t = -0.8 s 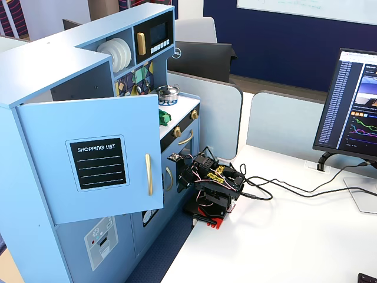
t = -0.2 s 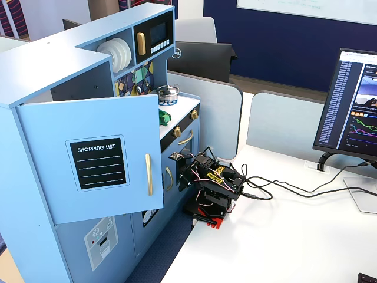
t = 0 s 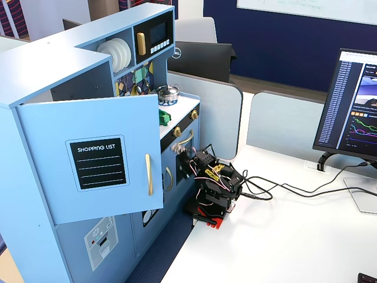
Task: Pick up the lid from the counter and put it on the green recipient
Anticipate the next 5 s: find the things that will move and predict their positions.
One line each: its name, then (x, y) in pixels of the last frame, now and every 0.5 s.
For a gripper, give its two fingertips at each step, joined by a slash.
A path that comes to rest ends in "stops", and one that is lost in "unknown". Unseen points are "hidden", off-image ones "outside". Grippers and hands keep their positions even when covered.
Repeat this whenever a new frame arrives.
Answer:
green lid: (157, 117) (157, 117) (157, 117) (156, 117) (155, 115) (154, 114) (147, 98) (130, 97) hidden hidden hidden
black robot gripper: (178, 180)/(180, 178) (166, 134)/(168, 132) (161, 128)/(164, 125) (156, 123)/(161, 118) (154, 121)/(159, 117) (153, 119)/(157, 116) (148, 104)/(152, 101) (138, 103)/(142, 100) (136, 114)/(140, 111) (136, 117)/(140, 110) (135, 120)/(141, 110)

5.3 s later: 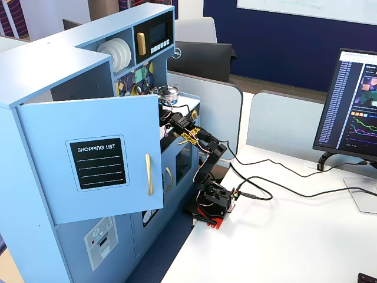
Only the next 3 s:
black robot gripper: (135, 121)/(141, 110) (135, 121)/(141, 111) (138, 115)/(144, 104) (158, 127)/(164, 117) (170, 172)/(173, 167) (176, 192)/(178, 190) (178, 193)/(180, 191)

